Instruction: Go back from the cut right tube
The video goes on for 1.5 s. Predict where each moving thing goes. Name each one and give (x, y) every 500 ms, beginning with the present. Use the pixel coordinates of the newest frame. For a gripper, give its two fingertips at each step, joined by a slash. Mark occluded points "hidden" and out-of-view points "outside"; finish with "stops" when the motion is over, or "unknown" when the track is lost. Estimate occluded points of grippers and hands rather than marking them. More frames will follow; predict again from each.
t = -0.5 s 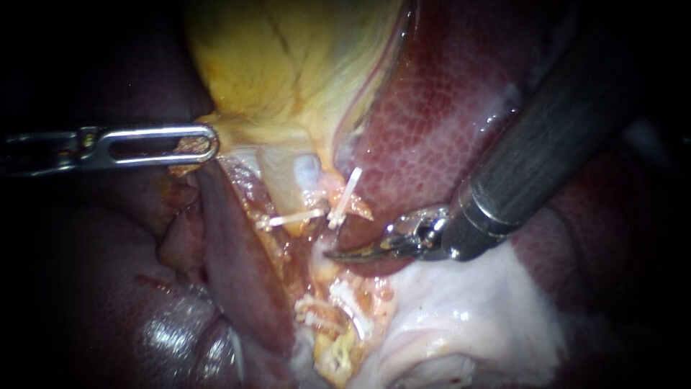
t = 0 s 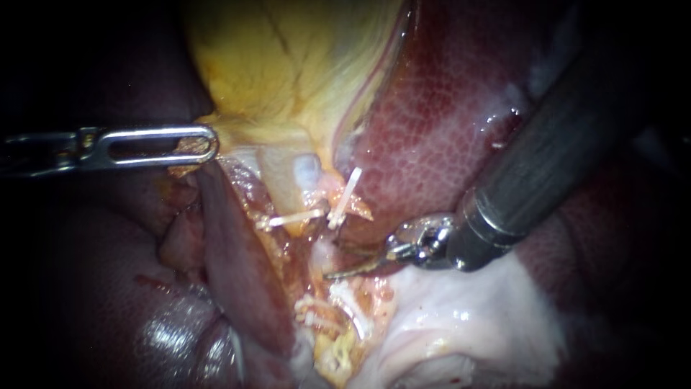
yellow gallbladder: (296, 86) (296, 86) (296, 86) (311, 91)
left gripper: (217, 142)/(214, 149) (217, 142)/(214, 149) (216, 143)/(213, 150) (261, 165)/(258, 173)
right gripper: (338, 246)/(325, 278) (367, 254)/(365, 294) (420, 187)/(423, 245) (421, 184)/(424, 243)

